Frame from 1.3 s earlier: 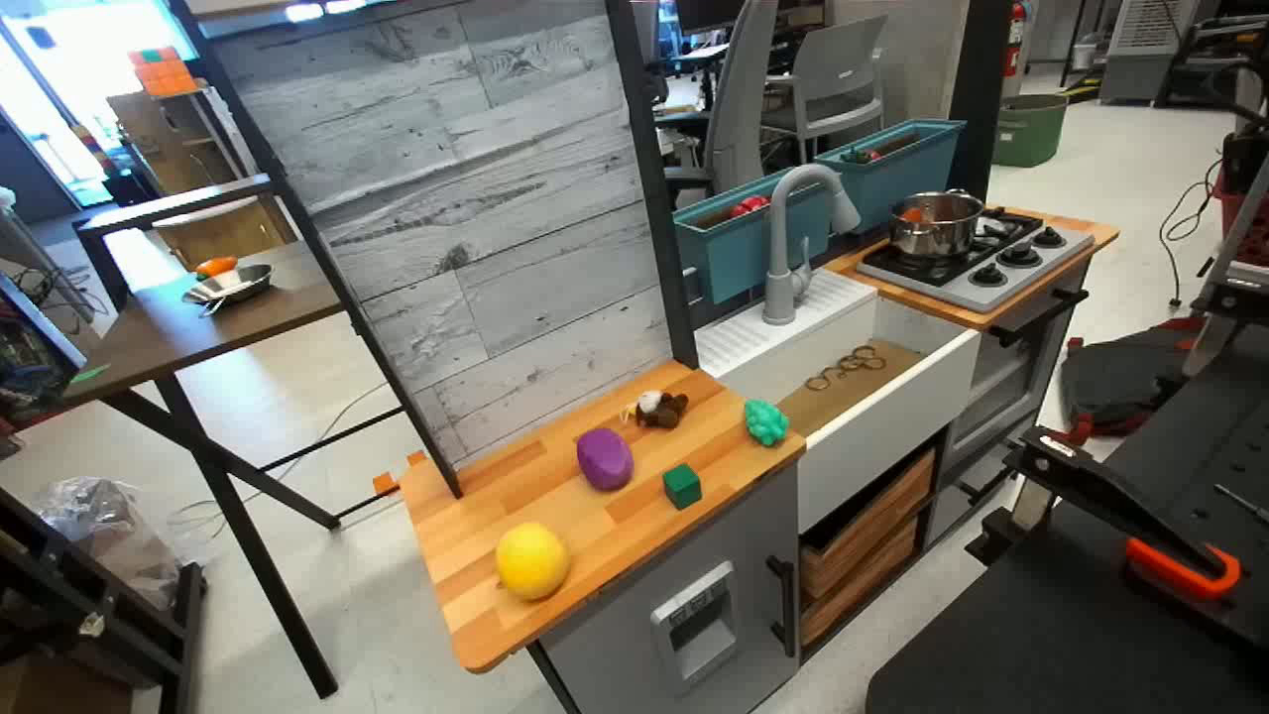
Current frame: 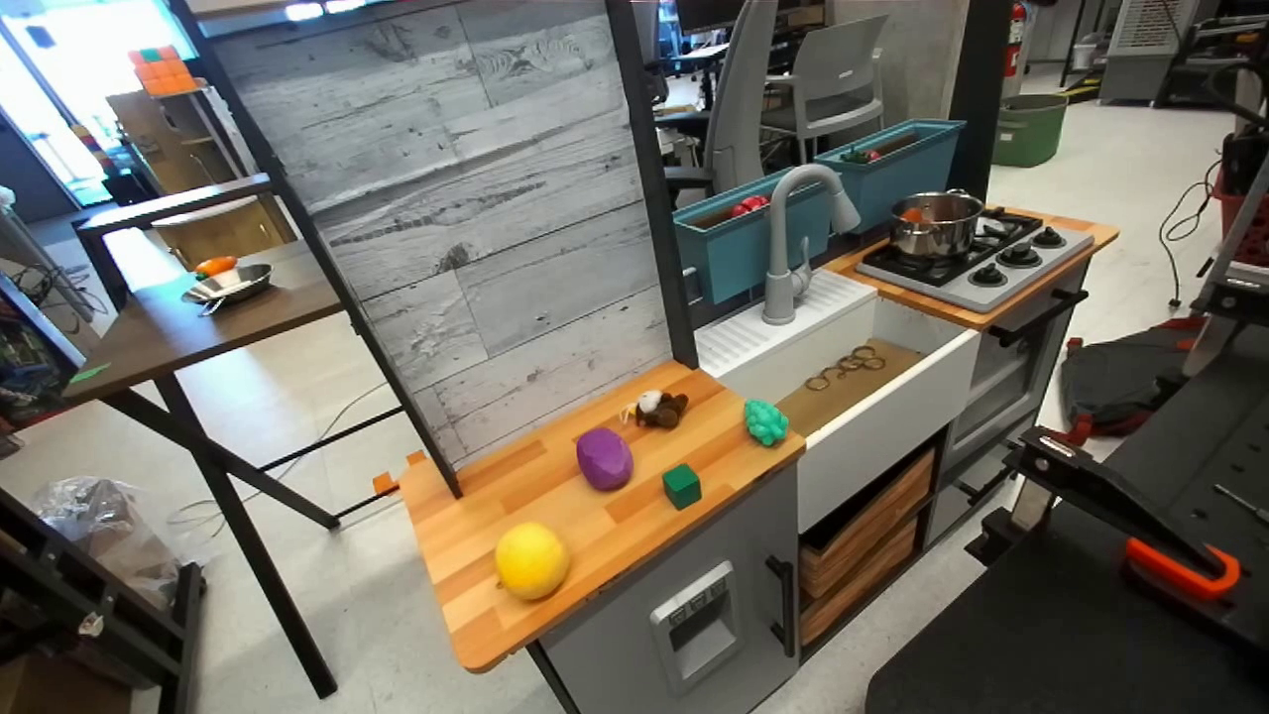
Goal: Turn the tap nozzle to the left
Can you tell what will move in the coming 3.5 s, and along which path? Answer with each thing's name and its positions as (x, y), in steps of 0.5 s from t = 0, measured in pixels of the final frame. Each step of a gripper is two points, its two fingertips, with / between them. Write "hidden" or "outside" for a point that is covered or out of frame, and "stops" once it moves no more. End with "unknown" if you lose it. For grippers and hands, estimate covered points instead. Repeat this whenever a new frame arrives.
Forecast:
black robot gripper: outside outside (862, 193)/(917, 160) (815, 208)/(867, 181) (803, 217)/(850, 193) (808, 216)/(846, 198) (808, 224)/(839, 207) (809, 232)/(837, 210)

